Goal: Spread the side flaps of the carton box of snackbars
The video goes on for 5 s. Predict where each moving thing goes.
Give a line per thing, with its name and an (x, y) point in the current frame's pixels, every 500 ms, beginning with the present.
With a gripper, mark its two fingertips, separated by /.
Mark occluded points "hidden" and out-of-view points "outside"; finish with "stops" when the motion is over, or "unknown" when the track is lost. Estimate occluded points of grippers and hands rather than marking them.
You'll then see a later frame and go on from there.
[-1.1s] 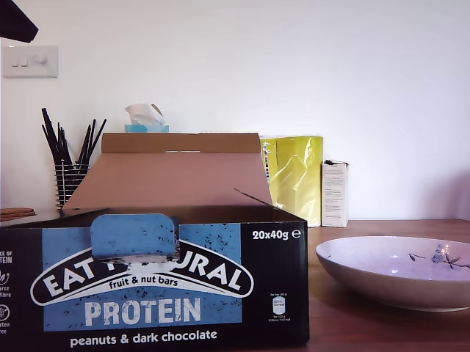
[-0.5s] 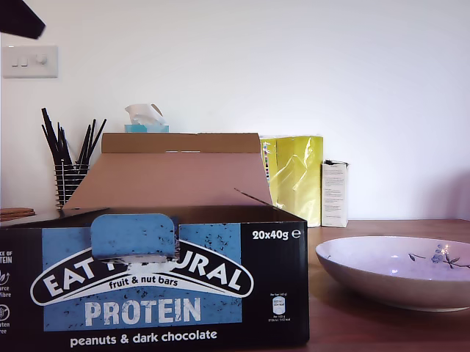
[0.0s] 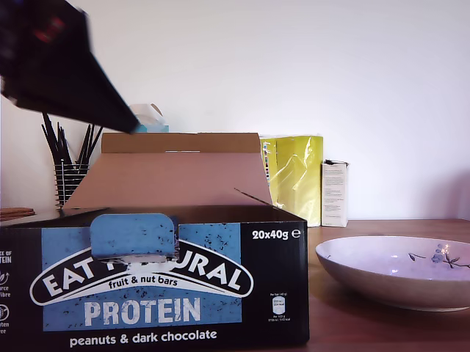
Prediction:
robot's left gripper: (134, 127)/(135, 127) (208, 186)/(208, 185) (253, 205)/(253, 205) (308, 184)/(308, 184) (339, 216)/(339, 216) (345, 222)/(346, 222) (248, 171)/(248, 171) (139, 211)/(140, 211) (111, 229)/(111, 229) (66, 214)/(67, 215) (20, 194)/(20, 194)

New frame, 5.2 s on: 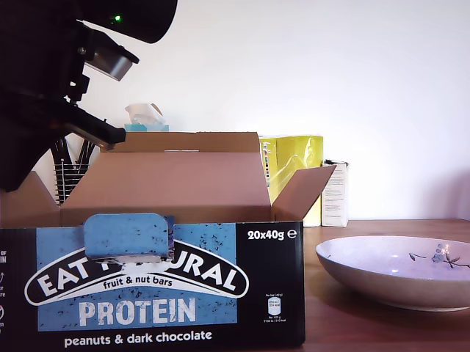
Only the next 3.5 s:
black and blue snack bar carton: (152, 249) (152, 249) (152, 249) (160, 249) stops
robot's left gripper: (7, 190)/(8, 191) outside outside outside (30, 128)/(31, 128) (70, 42)/(70, 41) (26, 39)/(26, 39) (21, 55)/(21, 55)

